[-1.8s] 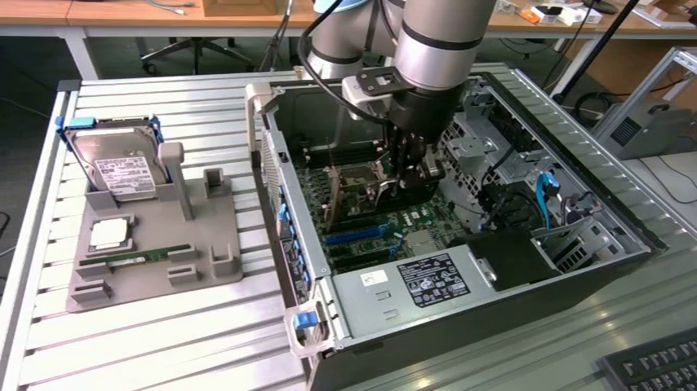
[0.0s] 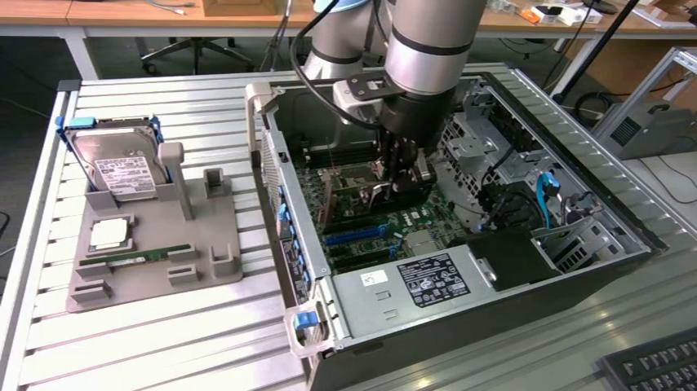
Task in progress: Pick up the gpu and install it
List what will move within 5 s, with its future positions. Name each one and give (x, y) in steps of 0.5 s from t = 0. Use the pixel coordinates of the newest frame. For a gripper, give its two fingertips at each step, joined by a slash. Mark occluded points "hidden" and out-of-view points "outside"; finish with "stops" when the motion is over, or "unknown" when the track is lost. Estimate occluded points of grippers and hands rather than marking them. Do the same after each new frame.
black graphics card: (377, 199) (372, 203) (369, 206) (367, 209) (367, 210) (366, 212) (365, 213) (365, 214) (364, 216) stops
gripper: (389, 183)/(393, 192) (381, 187)/(386, 196) (378, 190)/(382, 200) (376, 193)/(380, 203) (375, 196)/(379, 206) (374, 198)/(378, 208) (372, 199)/(377, 209) (370, 201)/(374, 210) stops

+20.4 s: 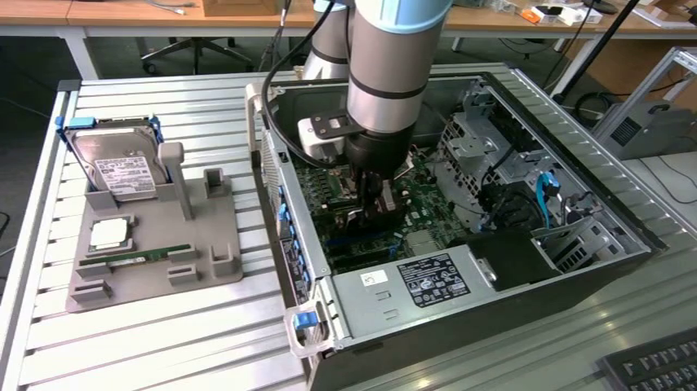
gripper: (362, 209)/(366, 218) (361, 210)/(365, 219) (361, 210)/(365, 219) (361, 210)/(365, 219) (359, 204)/(368, 224) (360, 203)/(368, 223) (361, 197)/(370, 217) (363, 193)/(372, 213) (364, 192)/(373, 211) (368, 200)/(369, 203) (378, 200)/(378, 200)

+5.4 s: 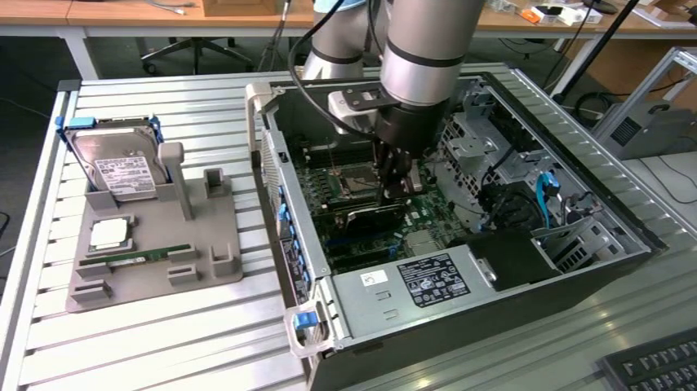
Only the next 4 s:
gripper: (388, 198)/(388, 199) (404, 196)/(404, 196) (406, 195)/(406, 196) (405, 195)/(406, 196) (397, 197)/(397, 198) (385, 200)/(385, 200) (374, 201)/(374, 201) (366, 202)/(366, 203) (361, 202)/(362, 203)

